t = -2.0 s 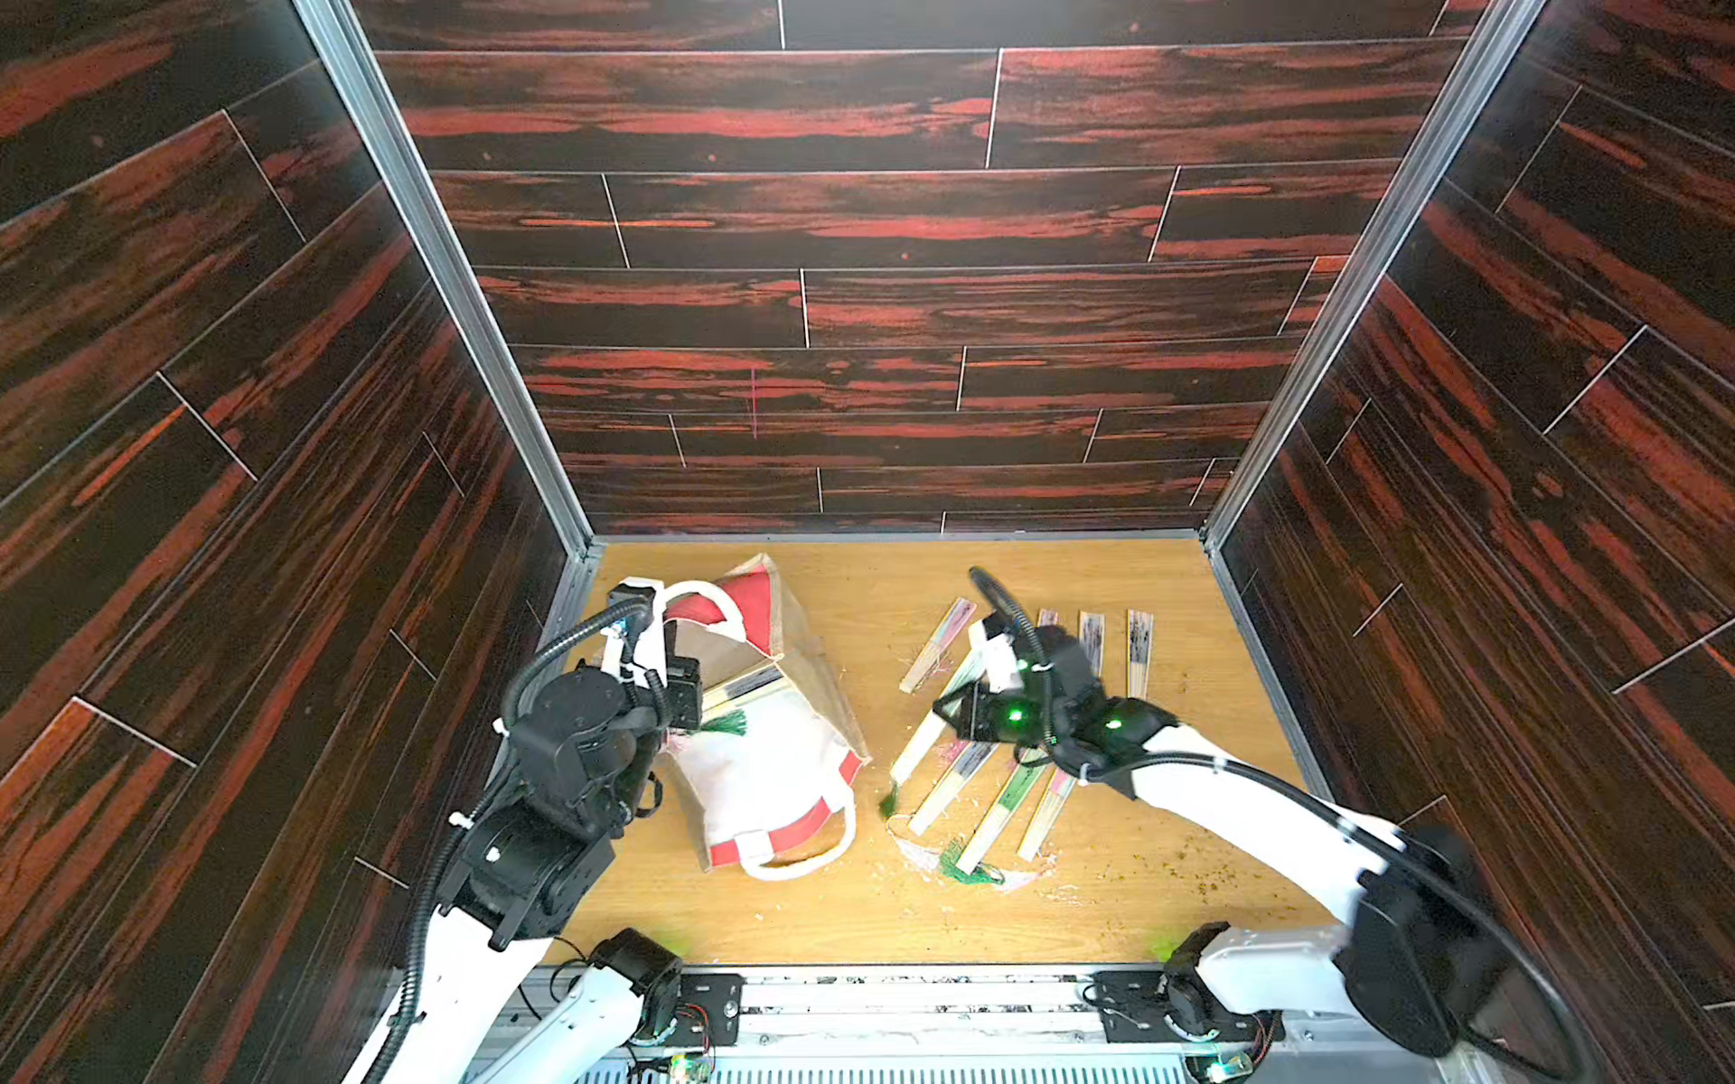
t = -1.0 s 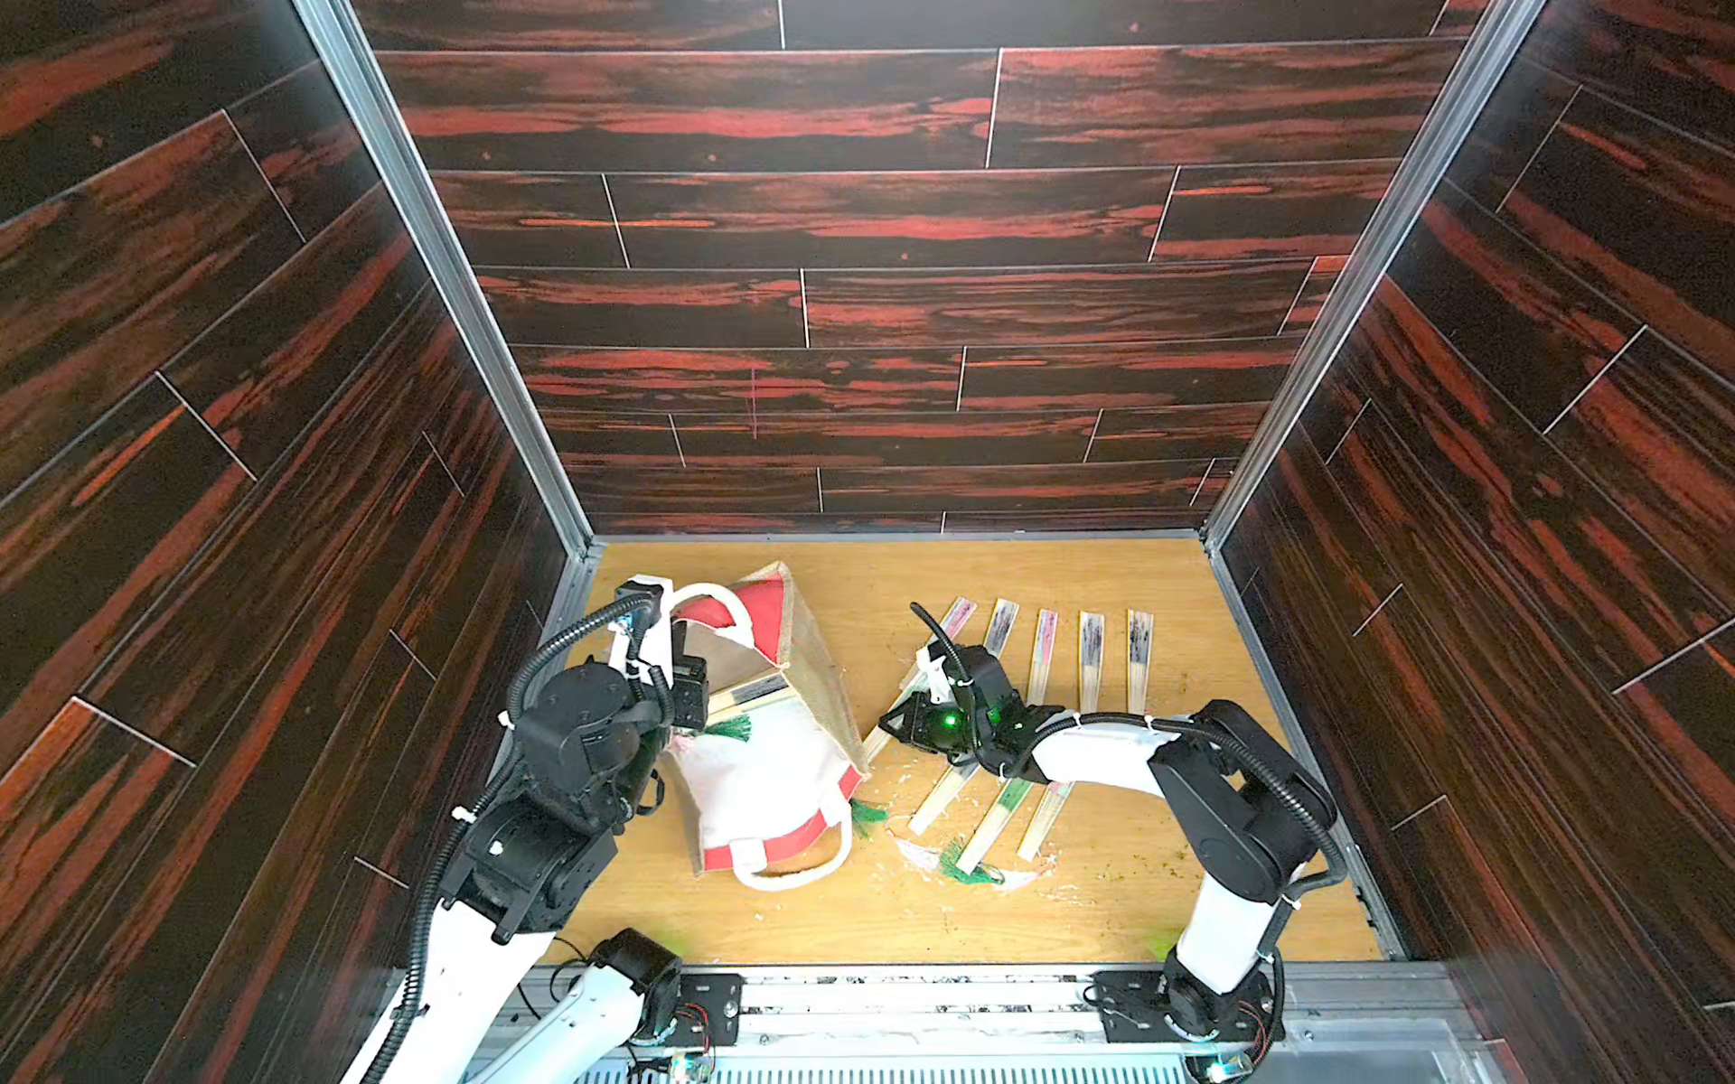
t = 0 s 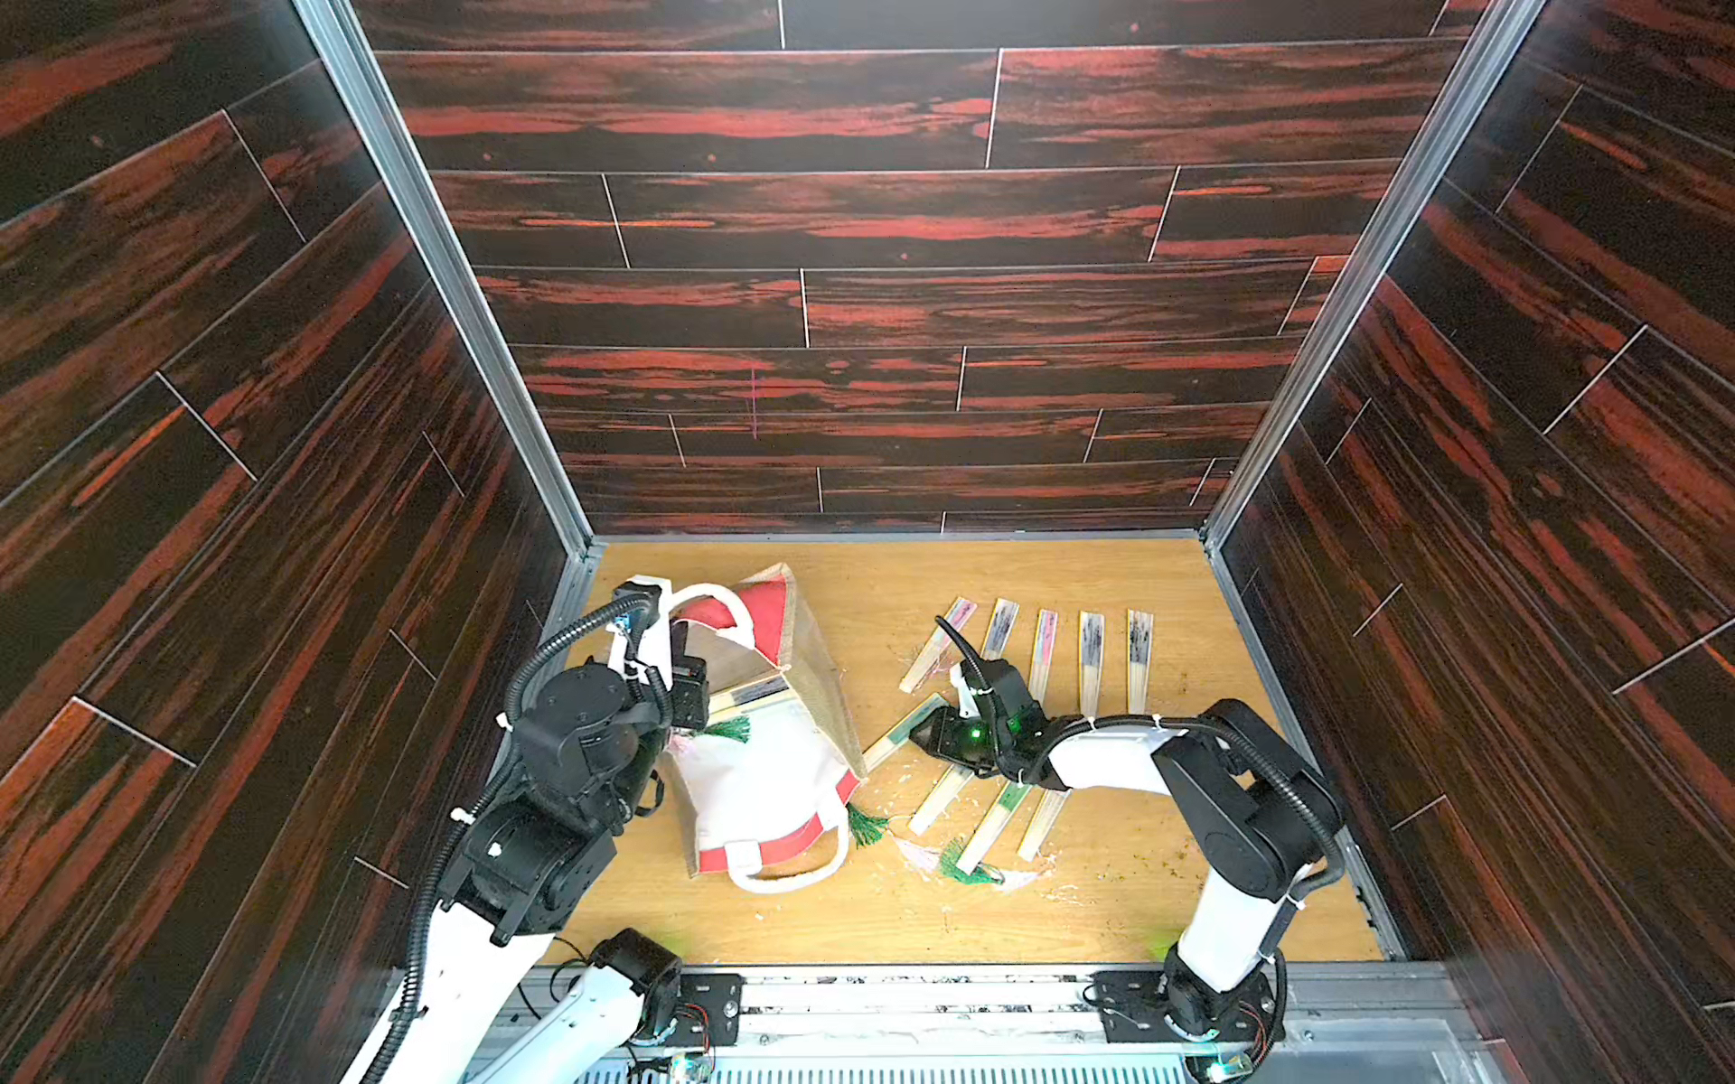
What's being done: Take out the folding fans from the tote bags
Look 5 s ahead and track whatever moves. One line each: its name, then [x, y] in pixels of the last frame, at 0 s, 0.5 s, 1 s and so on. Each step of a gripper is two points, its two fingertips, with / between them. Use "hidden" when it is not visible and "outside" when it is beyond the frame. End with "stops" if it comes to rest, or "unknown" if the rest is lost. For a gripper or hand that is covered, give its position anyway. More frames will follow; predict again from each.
red and burlap tote bag: [756, 721] [754, 726] [767, 707] [768, 705] [766, 687] [815, 660] [840, 667] [845, 657] [843, 667] [798, 672] [716, 682]
green and white folding fan: [740, 694] [737, 696] [756, 696] [759, 689] [743, 676] [766, 667] [813, 664] [813, 659] [795, 655] [778, 656] [800, 655]
grey and white folding fan: [743, 696] [740, 699] [762, 683] [764, 680] hidden hidden hidden hidden hidden [735, 665] [703, 655]
robot's left gripper: [681, 621]/[685, 622] [685, 620]/[689, 621] [704, 605]/[707, 605] [708, 601]/[711, 602] [704, 602]/[708, 603] [728, 646]/[732, 648] [744, 695]/[747, 698] [750, 680]/[753, 683] [751, 652]/[755, 655] [712, 622]/[716, 623] [650, 598]/[654, 597]
robot's right gripper: [911, 736]/[928, 742] [887, 718]/[904, 714] [796, 768]/[811, 752] [751, 774]/[766, 764] [765, 729]/[784, 724] [768, 662]/[798, 665] [808, 651]/[827, 654] [824, 647]/[837, 648] [801, 649]/[805, 648] [757, 693]/[761, 690] [788, 695]/[791, 691]

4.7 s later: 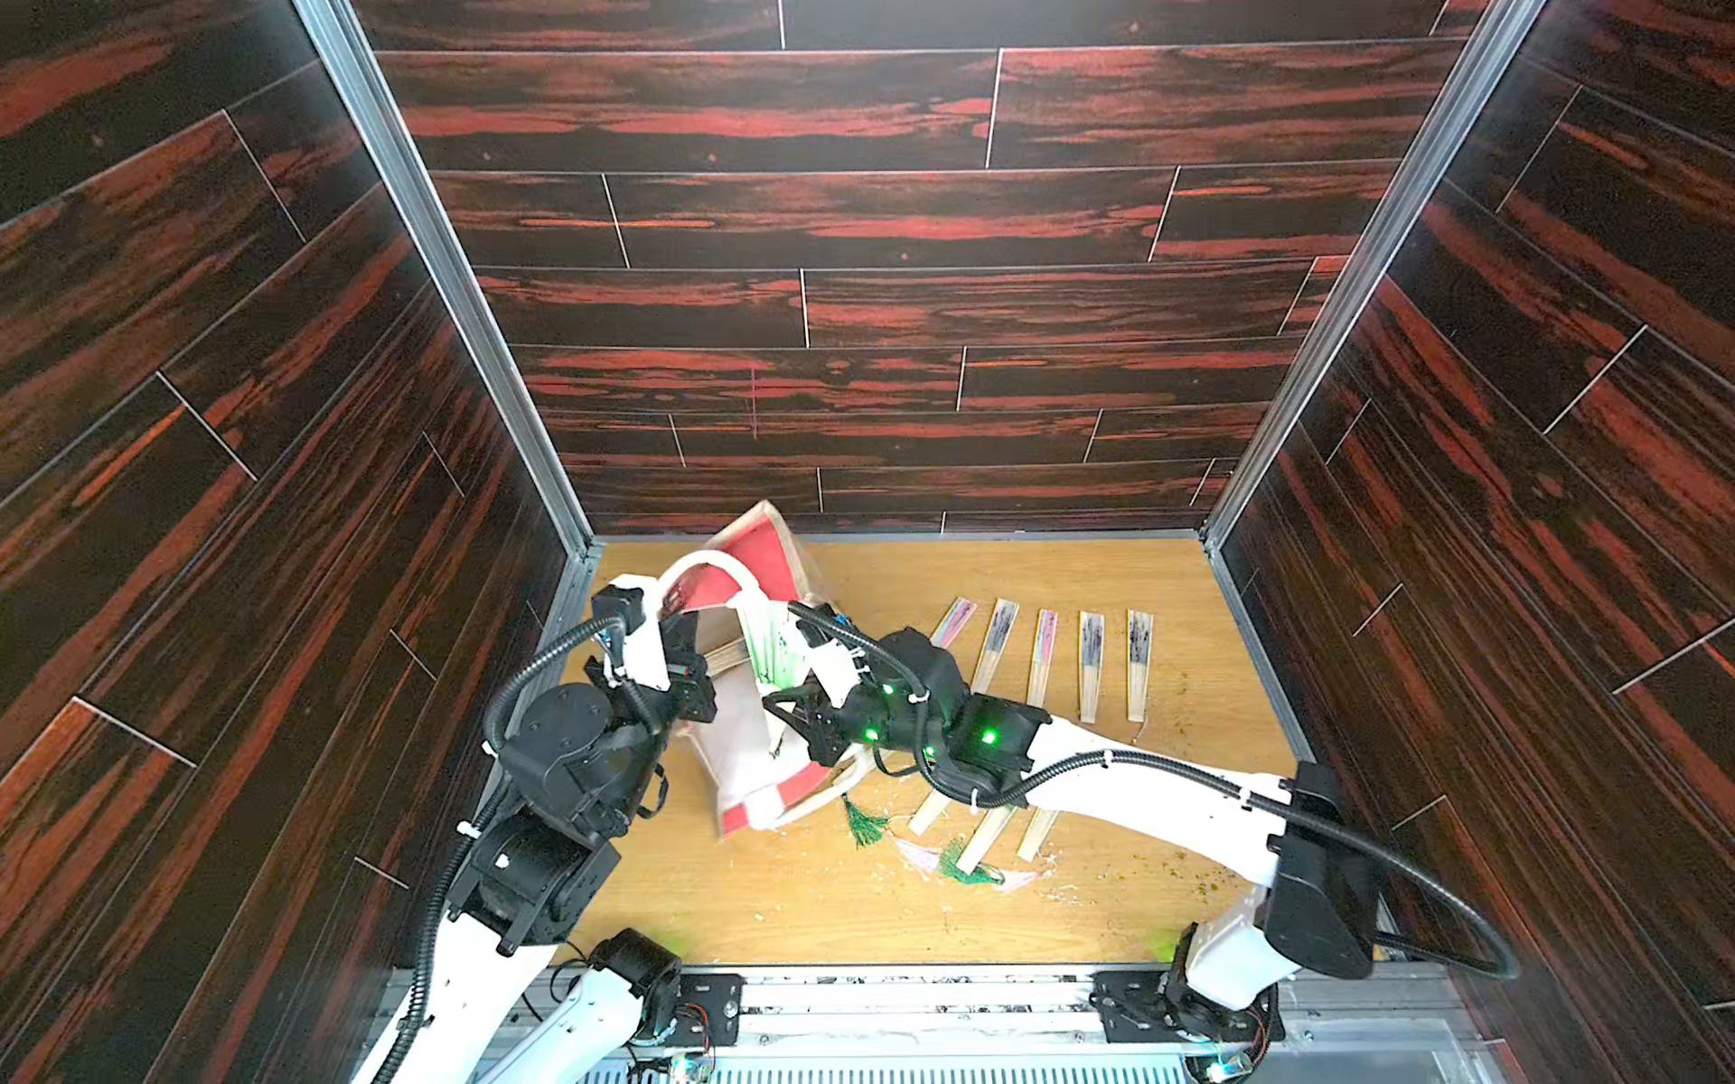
red and burlap tote bag: [756, 669] [689, 691] [655, 699] [626, 726] [613, 740] [631, 731] [628, 733] [633, 732] [635, 732] [642, 730] [653, 727]
green and white folding fan: [773, 659] [819, 653] [860, 609] [847, 614] [836, 643] [845, 664] [843, 664] [844, 664] [848, 661] [857, 653] [872, 645]
grey and white folding fan: [716, 659] [694, 653] [642, 683] [622, 701] [614, 711] [627, 706] [627, 706] [633, 705] [635, 705] [643, 704] [658, 702]
robot's left gripper: [688, 607]/[692, 607] [638, 599]/[642, 599] [567, 631]/[572, 631] [528, 641]/[534, 640] [523, 647]/[528, 646] [540, 640]/[545, 639] [542, 640]/[547, 639] [552, 640]/[557, 638] [558, 638]/[562, 637] [560, 638]/[565, 637] [580, 632]/[584, 632]
robot's right gripper: [766, 701]/[770, 697] [806, 704]/[809, 700] [869, 618]/[872, 617] [818, 647]/[821, 647] [836, 655]/[841, 655] [831, 660]/[854, 658] [837, 657]/[859, 655] [839, 654]/[866, 650] [847, 660]/[864, 658] [877, 641]/[888, 640] [865, 636]/[884, 636]

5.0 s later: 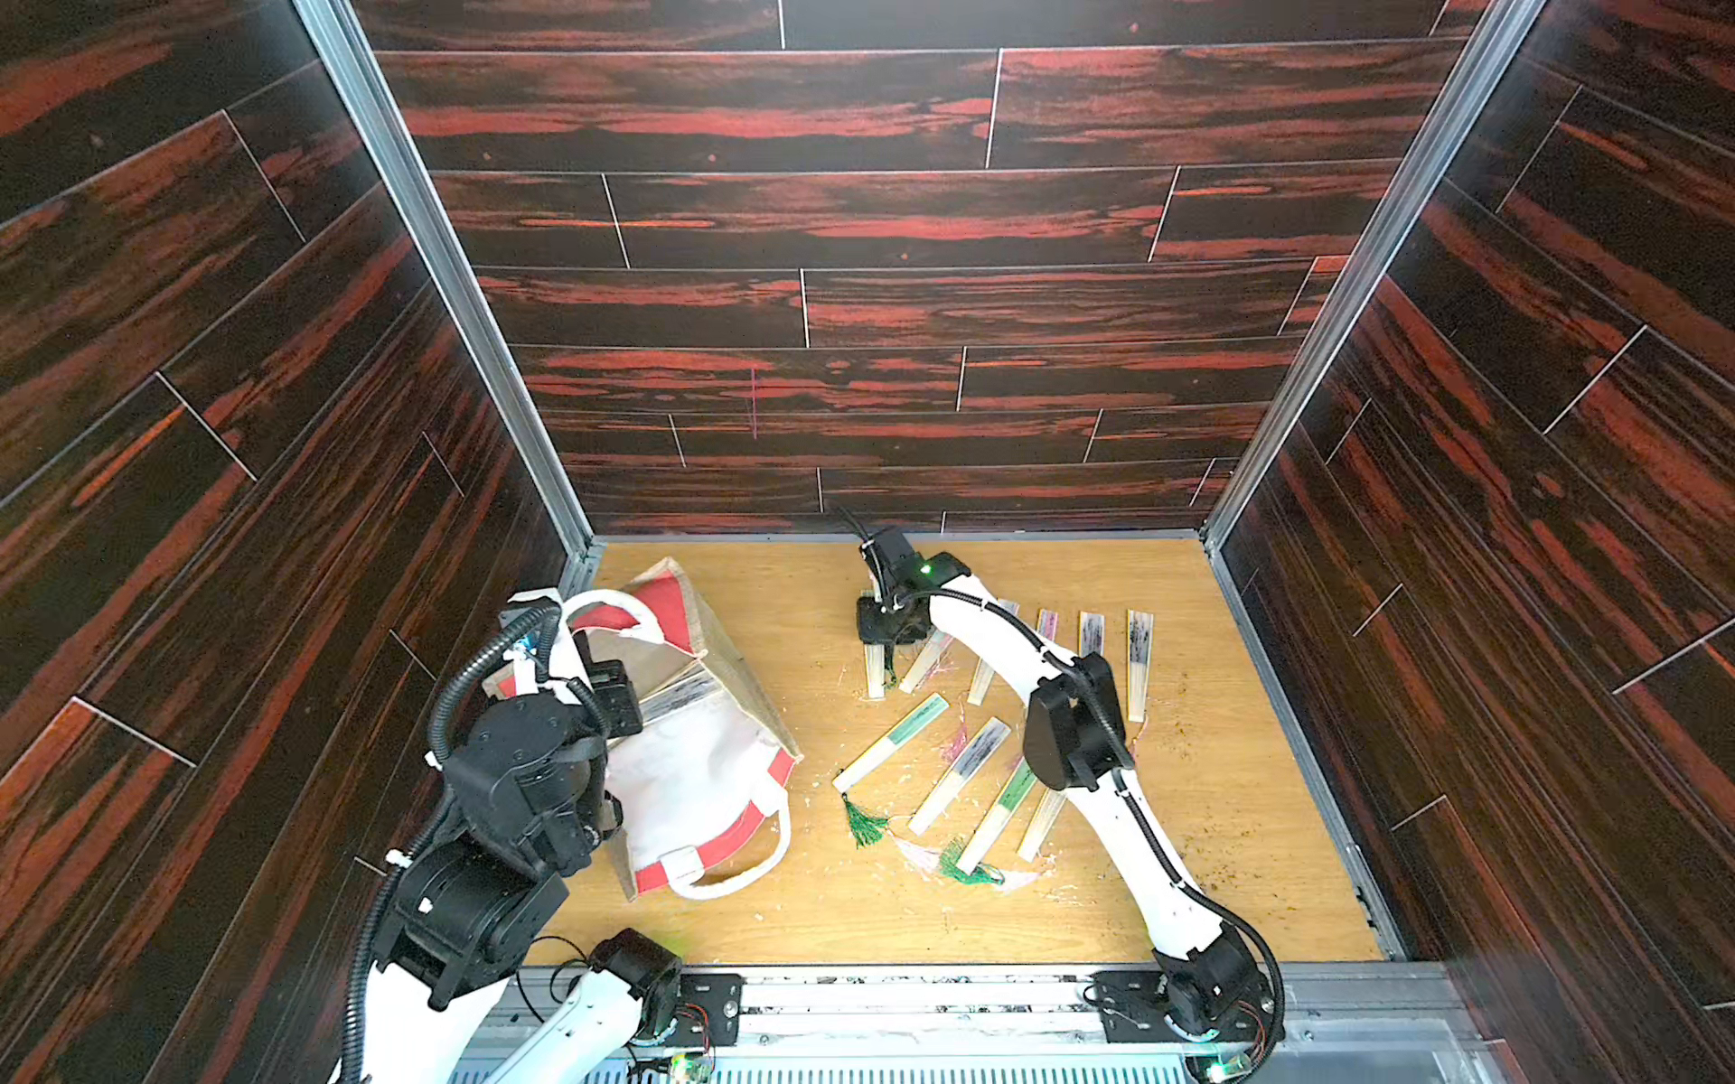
red and burlap tote bag: [653, 726] [672, 723] [705, 713] [717, 699] [720, 683] [761, 663] [816, 652] [858, 647] [868, 642] [869, 637] [856, 645]
grey and white folding fan: [659, 702] [674, 702] [699, 696] [709, 678] hidden [737, 669] hidden hidden hidden [828, 638] [828, 644]
robot's left gripper: [581, 632]/[586, 632] [600, 627]/[604, 626] [633, 612]/[637, 612] [645, 598]/[649, 597] [635, 594]/[639, 593] [663, 634]/[667, 634] [740, 692]/[742, 695] [768, 705]/[771, 708] [776, 696]/[779, 700] [757, 655]/[760, 657] [731, 657]/[734, 659]
robot's right gripper: [864, 633]/[884, 633] [865, 600]/[889, 597] [815, 739]/[834, 719] [730, 785]/[750, 767] [711, 758]/[731, 749] [734, 683]/[758, 682] [771, 651]/[803, 651] [821, 623]/[844, 626] [831, 618]/[844, 619] [818, 629]/[830, 629] [812, 655]/[824, 651]

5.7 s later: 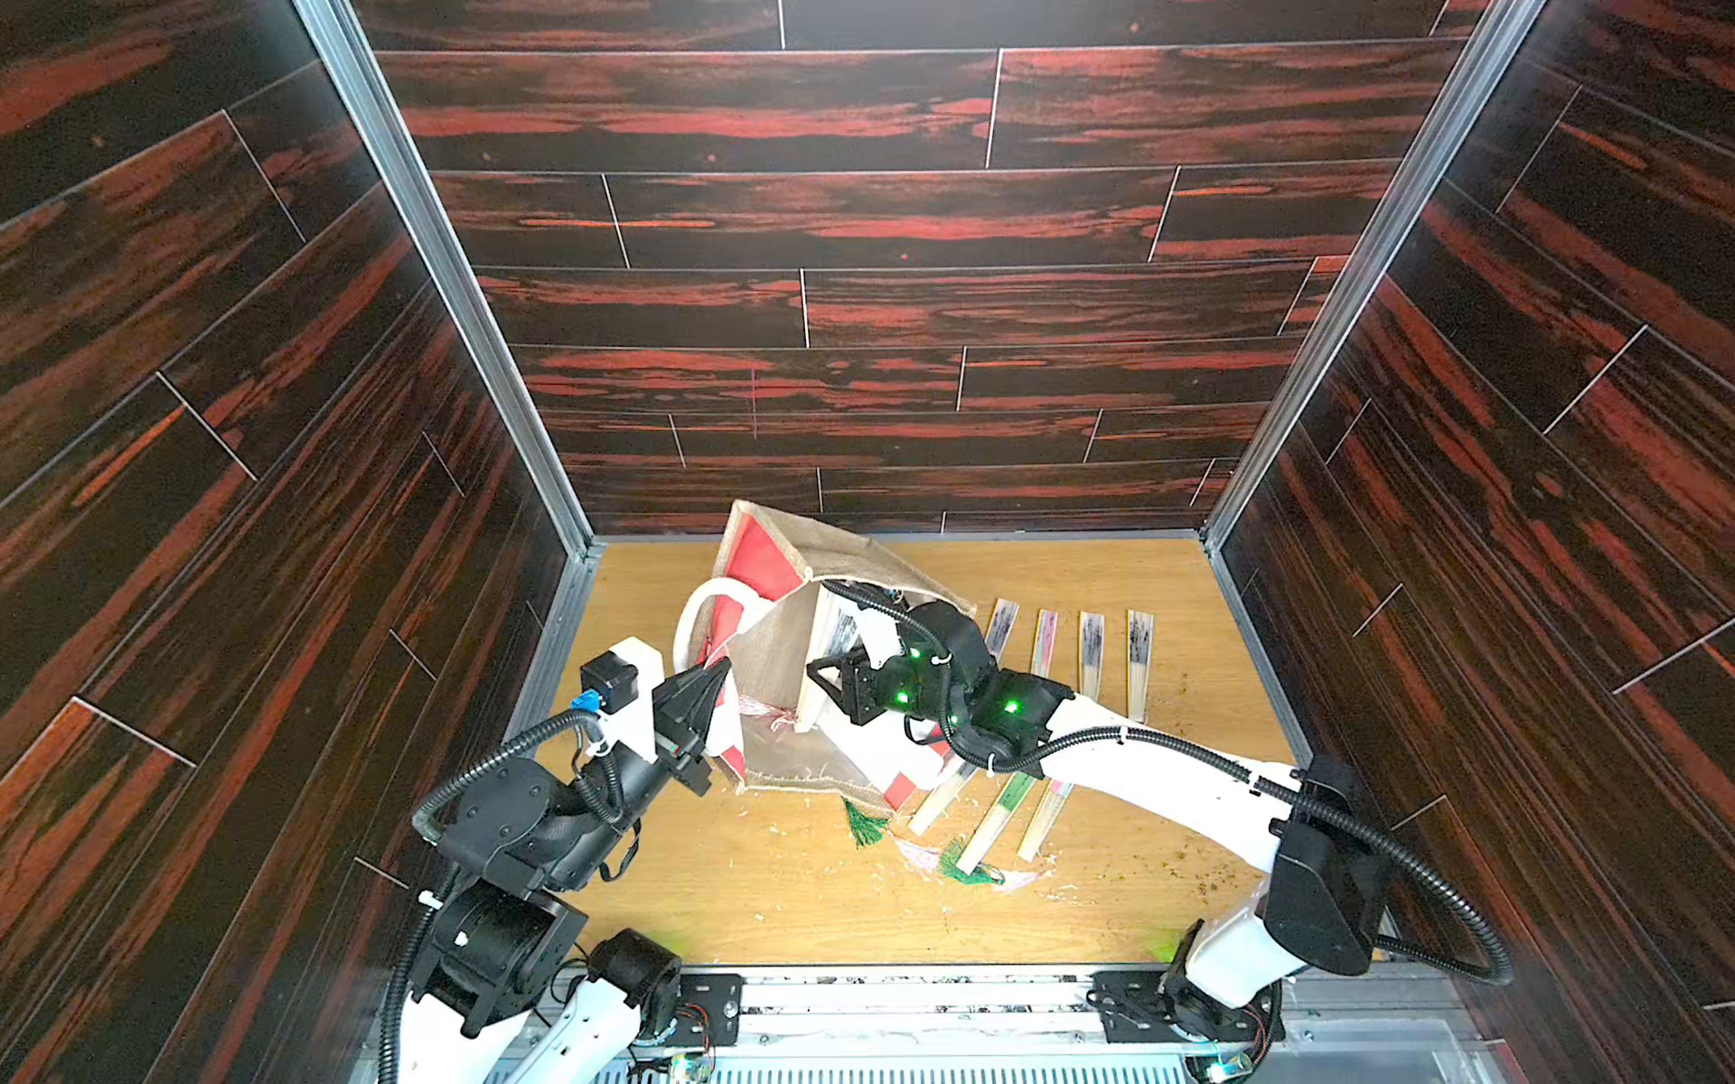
red and burlap tote bag: [835, 656] [826, 657] [818, 658] [809, 665] [791, 678] [763, 683] [698, 694] [656, 707] stops
grey and white folding fan: [830, 653] [828, 656] [827, 658] [826, 661] [813, 665] [809, 660] [859, 610] [884, 593] [839, 644] [820, 671] [823, 681]
pink and white folding fan: hidden hidden hidden hidden hidden [748, 675] [695, 692] [664, 701] stops
robot's left gripper: [725, 657]/[728, 659] [712, 643]/[715, 645] [708, 639]/[712, 640] [707, 643]/[710, 645] [707, 636]/[711, 637] [689, 623]/[693, 624] [624, 609]/[628, 608] [587, 624]/[591, 623] stops
robot's right gripper: [809, 669]/[822, 662] [801, 678]/[811, 669] [803, 676]/[813, 667] [808, 677]/[826, 666] [802, 680]/[814, 671] [792, 687]/[795, 685] [843, 614]/[846, 612] [895, 597]/[898, 597] [834, 665]/[837, 666] [817, 688]/[820, 689] [826, 673]/[841, 677]

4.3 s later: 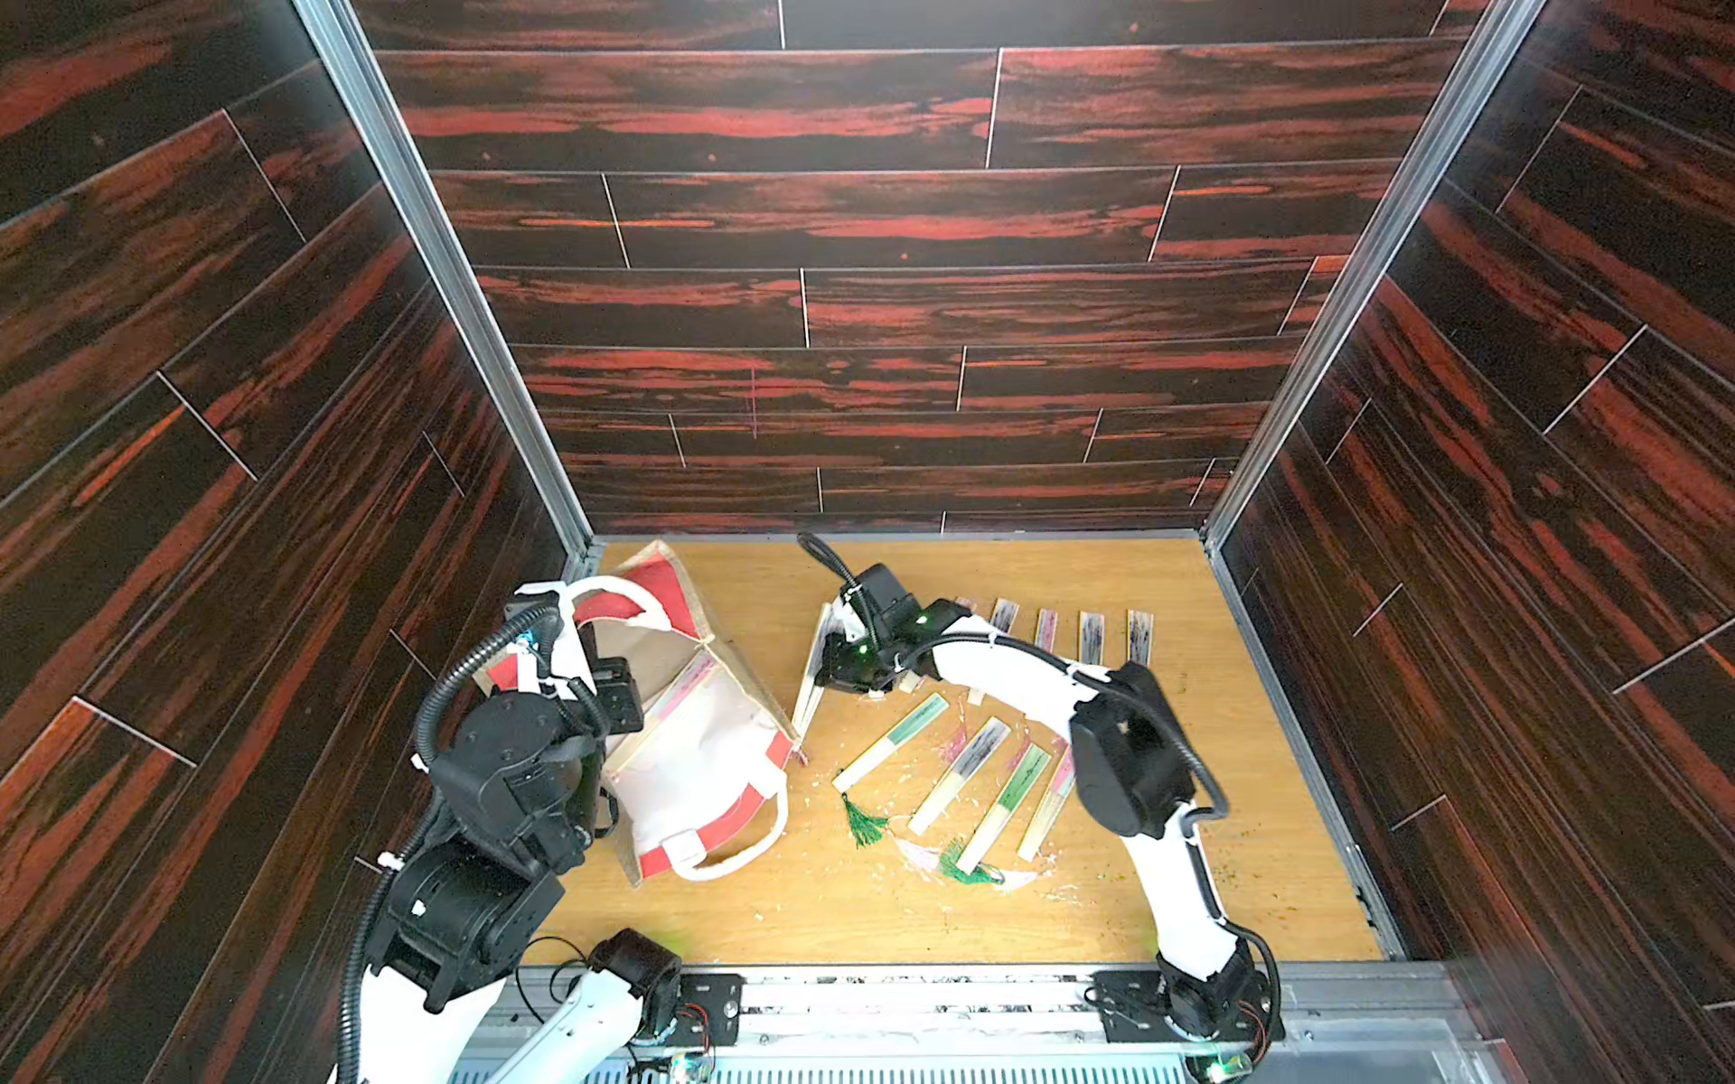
red and burlap tote bag: [656, 710] [656, 712] [658, 713] [662, 713] [667, 713] [671, 712] [679, 710] [715, 697] [727, 677] [737, 655] [757, 631]
pink and white folding fan: [664, 707] [666, 709] [670, 709] [675, 708] [678, 710] [681, 710] [685, 710] [705, 704] [710, 682] [716, 662] [731, 649]
robot's left gripper: [589, 624]/[593, 624] [592, 624]/[597, 624] [595, 624]/[599, 624] [598, 624]/[603, 623] [602, 623]/[606, 623] [604, 623]/[608, 623] [610, 621]/[615, 621] [655, 600]/[658, 600] [657, 560]/[662, 559] [671, 553]/[674, 553] [679, 578]/[683, 578]
robot's right gripper: [818, 681]/[821, 682] [824, 684]/[834, 686] [824, 675]/[836, 677] [815, 662]/[825, 664] [821, 681]/[831, 682] [821, 684]/[830, 686] [849, 652]/[862, 653] [823, 710]/[843, 696] [746, 745]/[766, 729] [708, 741]/[733, 727] [737, 686]/[769, 683]

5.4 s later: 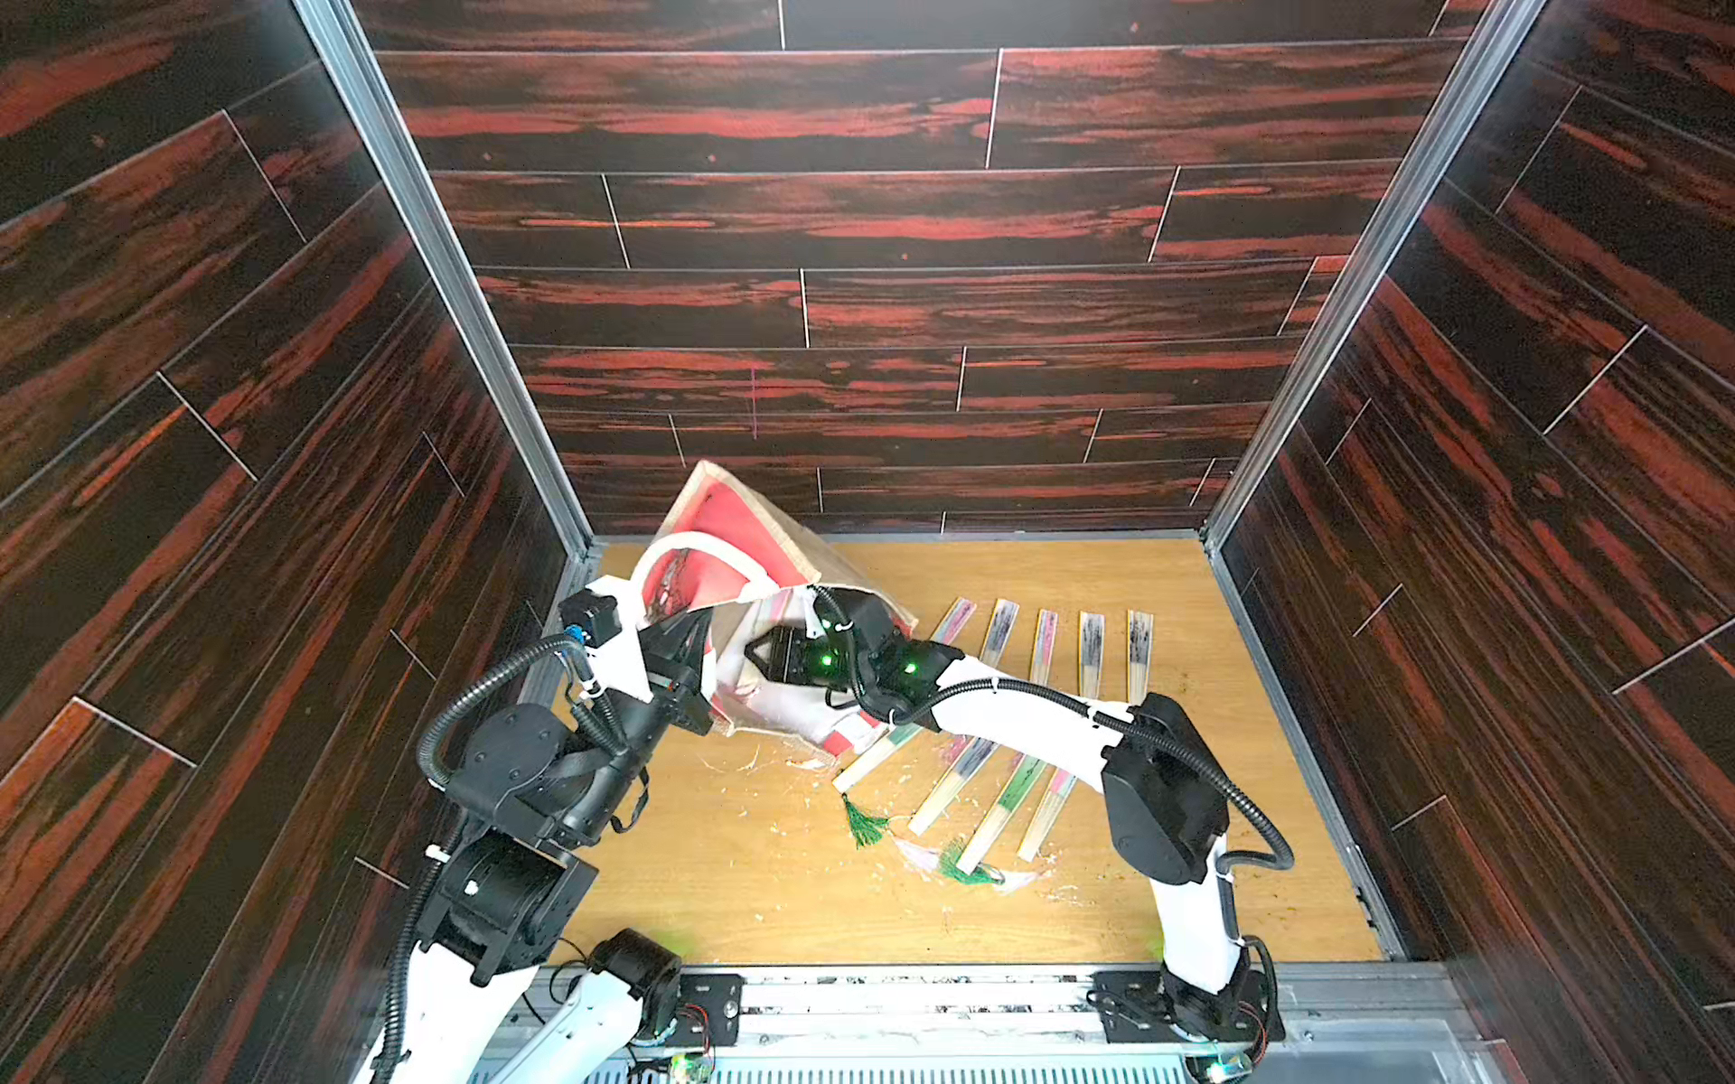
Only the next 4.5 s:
red and burlap tote bag: [773, 612] [800, 615] [829, 623] [867, 621] [835, 604] [797, 610] [796, 567] [673, 608] [732, 575] [724, 585]
pink and white folding fan: [743, 640] [770, 648] [809, 637] [832, 634] [821, 621] [813, 634] [832, 611] [830, 629] [911, 596] [979, 596]
robot's left gripper: [708, 603]/[712, 604] [758, 621]/[761, 623] [767, 641]/[770, 644] [778, 634]/[781, 637] [731, 551]/[735, 552] [680, 530]/[684, 530] [652, 484]/[656, 484] [673, 500]/[677, 500] [631, 467]/[636, 466] [673, 467]/[677, 466]
robot's right gripper: [748, 648]/[775, 651] [758, 631]/[778, 636] [797, 630]/[805, 631] [818, 630]/[827, 630] [783, 636]/[792, 633] [778, 659]/[787, 654] [789, 662]/[796, 656] [772, 684]/[777, 676] [858, 639]/[865, 635] [930, 638]/[939, 635]

